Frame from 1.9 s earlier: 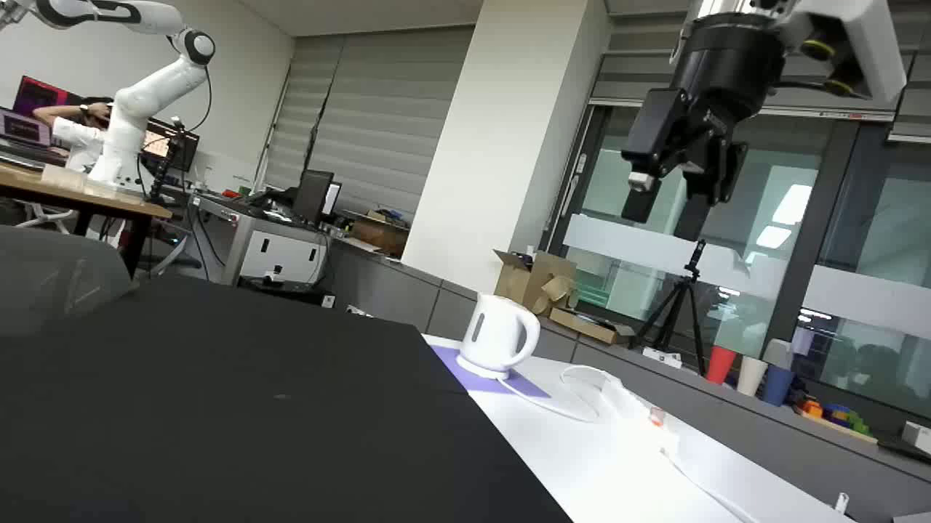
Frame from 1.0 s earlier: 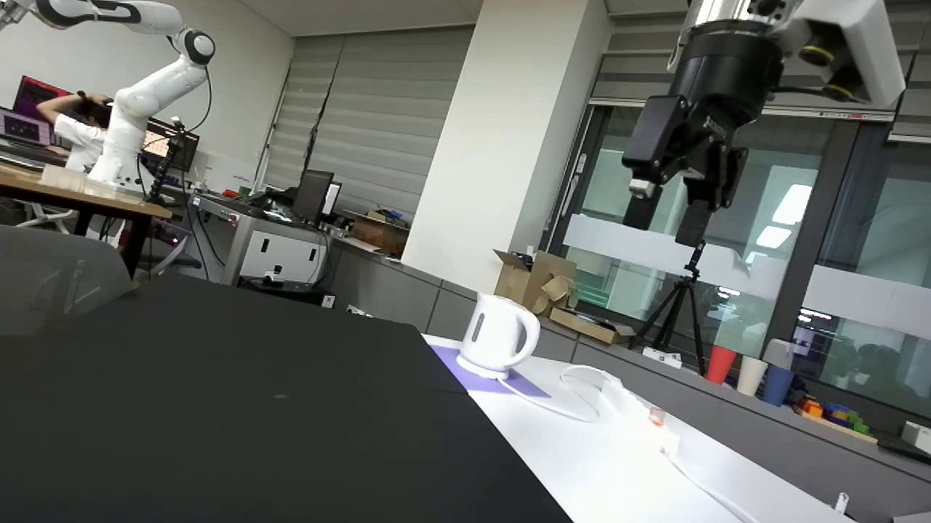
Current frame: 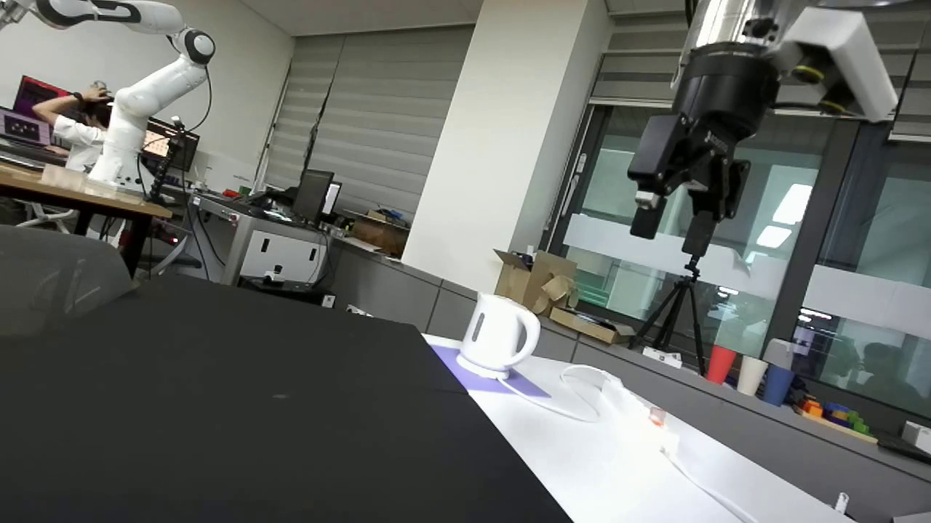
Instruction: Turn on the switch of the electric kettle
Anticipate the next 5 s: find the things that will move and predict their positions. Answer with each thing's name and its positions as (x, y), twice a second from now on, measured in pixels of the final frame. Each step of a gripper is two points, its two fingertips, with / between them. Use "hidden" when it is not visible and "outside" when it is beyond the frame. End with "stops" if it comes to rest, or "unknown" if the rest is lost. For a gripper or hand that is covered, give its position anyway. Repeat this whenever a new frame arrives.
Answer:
gripper: (689, 252)/(644, 238) (708, 279)/(668, 267) (706, 293)/(665, 282) (705, 292)/(665, 282) (702, 292)/(662, 282) (660, 282)/(624, 276) (620, 284)/(588, 280) (601, 289)/(585, 287) (591, 286)/(590, 286) (590, 287)/(590, 287) (590, 295)/(590, 295)

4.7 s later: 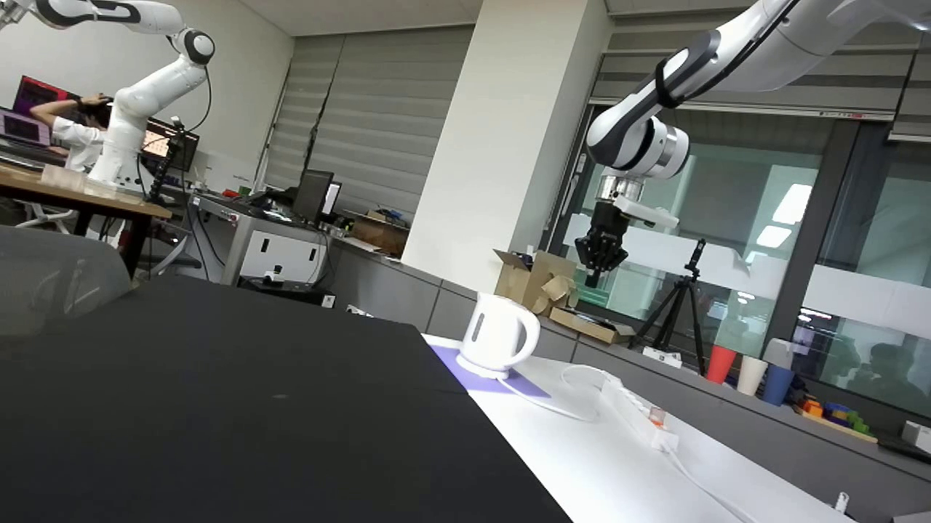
gripper: (590, 287)/(590, 287) (584, 308)/(583, 308) (565, 317)/(565, 317) (553, 316)/(553, 316) (548, 316)/(547, 316) (546, 319)/(546, 319) (545, 321)/(545, 321) (541, 321)/(541, 321) (540, 324)/(540, 324) (541, 326)/(540, 326) (540, 316)/(540, 316)

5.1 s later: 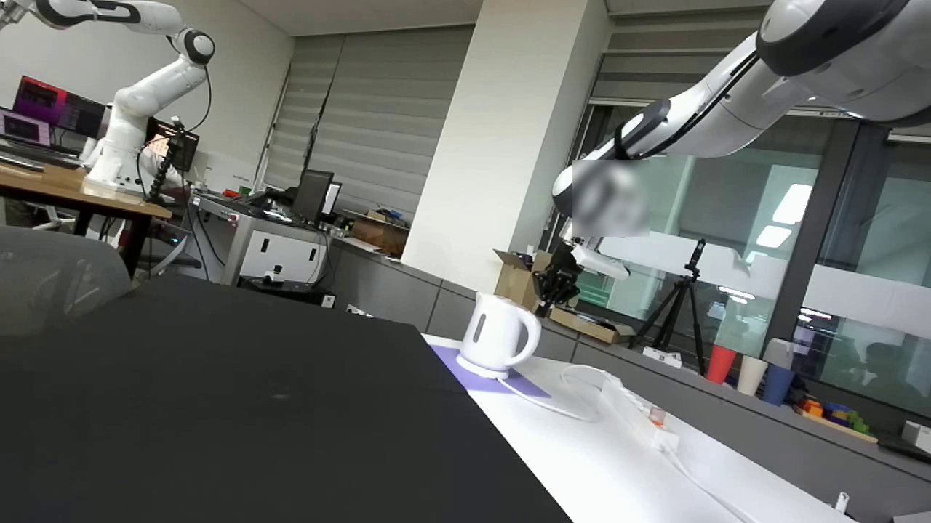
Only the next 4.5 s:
gripper: (540, 316)/(540, 316) (540, 319)/(540, 319) (541, 320)/(541, 320) (541, 320)/(541, 320) (544, 324)/(544, 324) (545, 337)/(544, 336) (549, 331)/(548, 331) (563, 308)/(563, 308) (574, 300)/(567, 299) (585, 297)/(563, 295)

